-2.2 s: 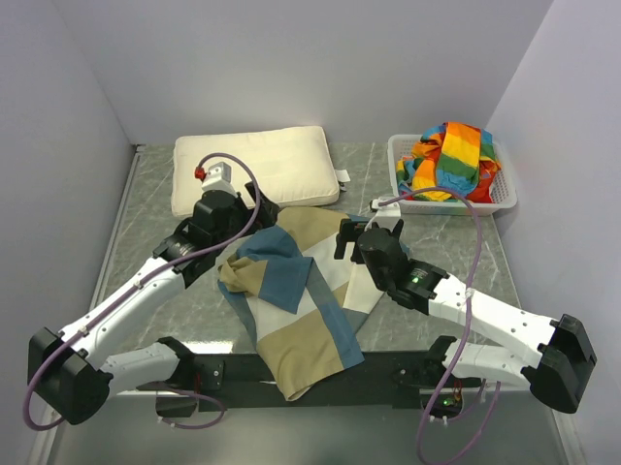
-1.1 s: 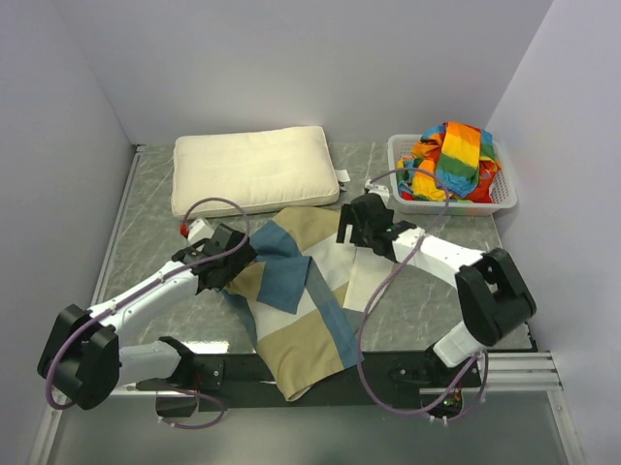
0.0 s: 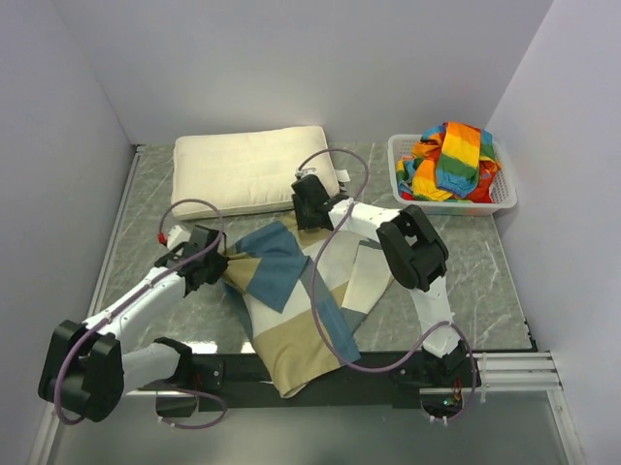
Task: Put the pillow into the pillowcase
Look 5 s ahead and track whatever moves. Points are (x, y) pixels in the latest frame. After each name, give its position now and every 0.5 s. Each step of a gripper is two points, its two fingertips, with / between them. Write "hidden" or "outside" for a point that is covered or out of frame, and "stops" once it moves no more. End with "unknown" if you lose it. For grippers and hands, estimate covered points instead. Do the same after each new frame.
blue, tan and white checked pillowcase: (304, 292) (315, 264) (327, 236) (350, 236) (380, 255) (389, 261) (367, 261) (344, 261) (333, 264) stops
robot's left gripper: (223, 266)/(223, 266) (209, 226)/(209, 226) (204, 172)/(206, 170) (179, 153)/(191, 143) (301, 271)/(321, 269) (358, 302)/(378, 315) (377, 318)/(386, 325) (260, 230)/(260, 230) (220, 238)/(220, 238) stops
robot's right gripper: (303, 223)/(313, 221) (330, 219)/(330, 219) (368, 179)/(368, 179) (406, 165)/(406, 165) (400, 175)/(400, 175) (393, 187)/(393, 187) (395, 186)/(395, 186) (384, 188)/(384, 188) (353, 228)/(384, 231) (353, 309)/(372, 319) (363, 322)/(382, 338)

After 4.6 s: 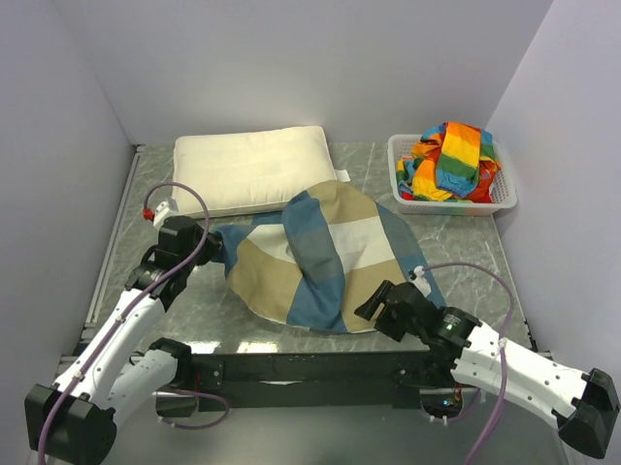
cream pillow: (253, 171) (253, 171) (253, 171) (253, 171) (253, 171) (253, 171) (253, 171) (253, 171) (252, 171) (227, 172) (200, 172)
blue, tan and white checked pillowcase: (333, 264) (333, 264) (306, 244) (308, 242) (305, 268) (302, 285) stops
robot's left gripper: (219, 238)/(219, 238) (217, 235)/(217, 235) (187, 214)/(187, 214) (121, 198)/(121, 198) (194, 197)/(194, 197) (189, 215)/(196, 206) (213, 144)/(241, 128) (290, 174)/(318, 177) (301, 172)/(301, 172) (238, 127)/(238, 127) (196, 141)/(196, 141)
robot's right gripper: (357, 312)/(375, 326) (362, 319)/(379, 335) (385, 246)/(385, 246) (472, 199)/(472, 199) (360, 192)/(360, 192) (364, 202)/(365, 202) (359, 204)/(384, 213) (366, 240)/(391, 251) (364, 240)/(389, 251) (339, 221)/(364, 228) (319, 218)/(341, 224)

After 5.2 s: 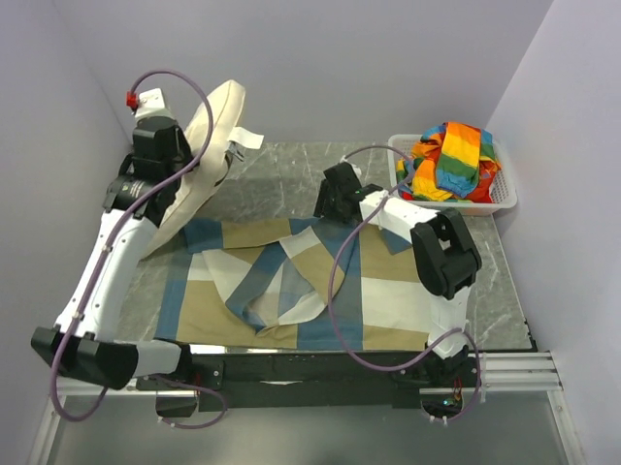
cream pillow: (188, 172) (179, 195) (173, 210) (171, 212) (168, 215) (168, 216) (167, 217) (166, 219) stops
robot's left gripper: (184, 149)/(184, 149) (162, 182)/(162, 182) (162, 195)/(162, 195) (160, 196)/(160, 196) (156, 199)/(156, 199) (157, 200)/(157, 200) (156, 202)/(156, 202) (155, 205)/(155, 205) (154, 207)/(154, 207) (152, 212)/(152, 212) (151, 212)/(151, 212)
robot's right gripper: (317, 214)/(333, 218) (325, 200)/(326, 200) (295, 227)/(306, 222) (288, 236)/(298, 227) (291, 239)/(299, 232) (292, 239)/(301, 230) (293, 243)/(301, 234) (297, 233)/(297, 233) (290, 217)/(290, 216) (294, 244)/(301, 236) (294, 241)/(303, 231)

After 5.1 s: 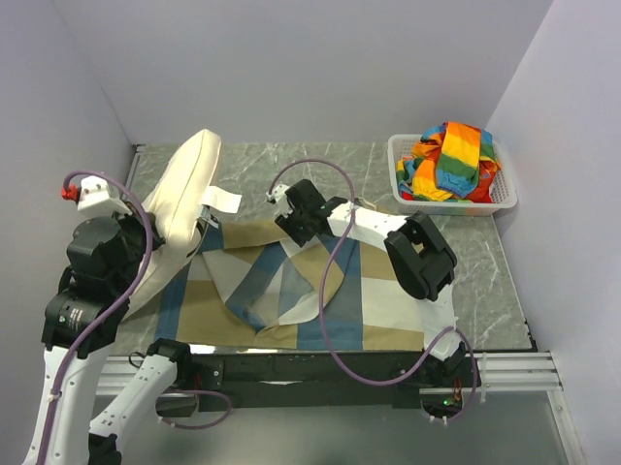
cream pillow: (164, 224) (160, 228) (153, 234) (152, 241) (169, 254) (165, 267) (166, 271) (169, 266) (172, 261) (167, 263) (166, 265)
robot's left gripper: (151, 213)/(151, 213) (149, 215)/(149, 215) (132, 225)/(132, 225) (146, 224)/(146, 224) (203, 238)/(203, 238) (215, 253)/(215, 253) (220, 269)/(220, 269) (220, 270)/(220, 270) (220, 246)/(220, 246) (208, 245)/(208, 245) (209, 245)/(209, 245)
robot's right gripper: (295, 240)/(302, 231) (294, 237)/(300, 231) (295, 238)/(300, 233) (291, 217)/(291, 217) (293, 199)/(301, 194) (290, 222)/(310, 219) (272, 272)/(293, 267) (283, 282)/(289, 280) (303, 272)/(303, 272) (275, 282)/(286, 279) (272, 290)/(284, 286)

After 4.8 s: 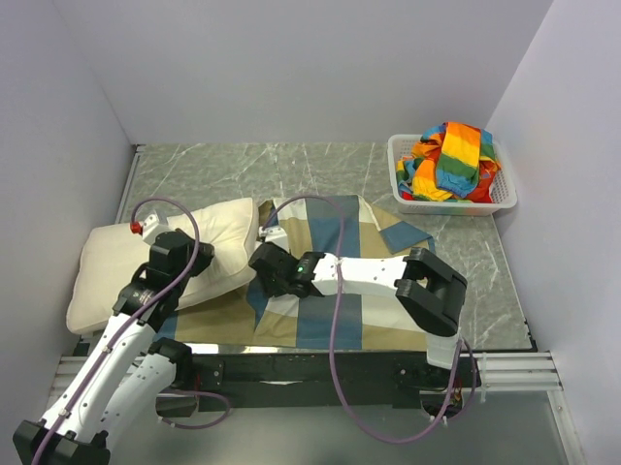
cream pillow: (165, 265) (168, 264) (191, 270) (194, 275) (193, 279) (187, 280) (180, 281) (178, 281) (178, 280) (183, 284) (199, 271)
robot's left gripper: (209, 245)/(209, 245) (217, 243)/(217, 243) (250, 266)/(250, 266) (236, 248)/(261, 239) (258, 253)/(290, 252) (258, 257)/(258, 257) (249, 262)/(249, 262) (247, 262)/(247, 262) (247, 260)/(247, 260) (258, 271)/(258, 271) (276, 240)/(276, 240)
robot's right gripper: (266, 288)/(280, 283) (292, 292)/(292, 292) (313, 290)/(313, 290) (311, 291)/(311, 291) (310, 294)/(310, 294) (307, 290)/(309, 290) (276, 259)/(286, 256) (282, 272)/(292, 269) (299, 265)/(299, 265) (298, 242)/(298, 242) (290, 254)/(290, 254)

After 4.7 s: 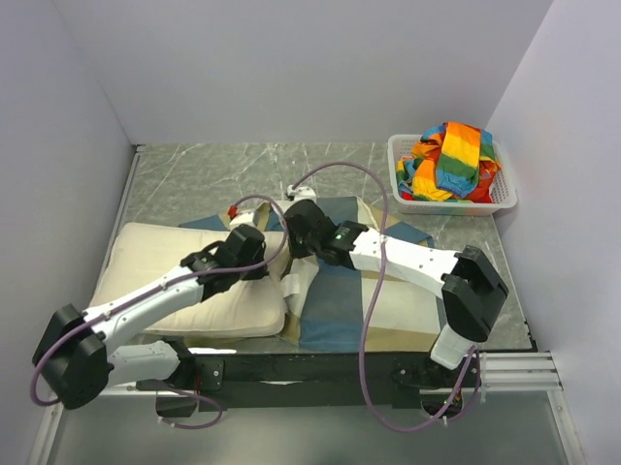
cream pillow: (190, 280) (206, 263) (214, 255) (219, 250) (221, 248) (221, 249) (226, 249) (232, 249) (240, 250) (258, 255) (277, 262)
blue, tan and white checked pillowcase: (310, 277) (308, 274) (309, 274) (310, 274) (310, 274) (310, 275) (310, 275) (310, 275) (312, 275) (320, 276) (329, 276)
robot's left gripper: (265, 266)/(265, 266) (274, 232)/(274, 232) (281, 233)/(281, 233) (287, 232)/(287, 232) (277, 246)/(293, 239) (210, 242)/(236, 224) (242, 242)/(242, 242) (239, 240)/(254, 228) (129, 253)/(144, 224) (178, 236)/(180, 234) (189, 254)/(205, 234)
robot's right gripper: (291, 245)/(291, 245) (294, 256)/(294, 256) (295, 257)/(295, 257) (297, 243)/(297, 243) (302, 242)/(302, 242) (287, 232)/(287, 232) (278, 226)/(278, 226) (276, 221)/(276, 221) (285, 234)/(285, 234) (273, 230)/(273, 230) (280, 240)/(298, 235)

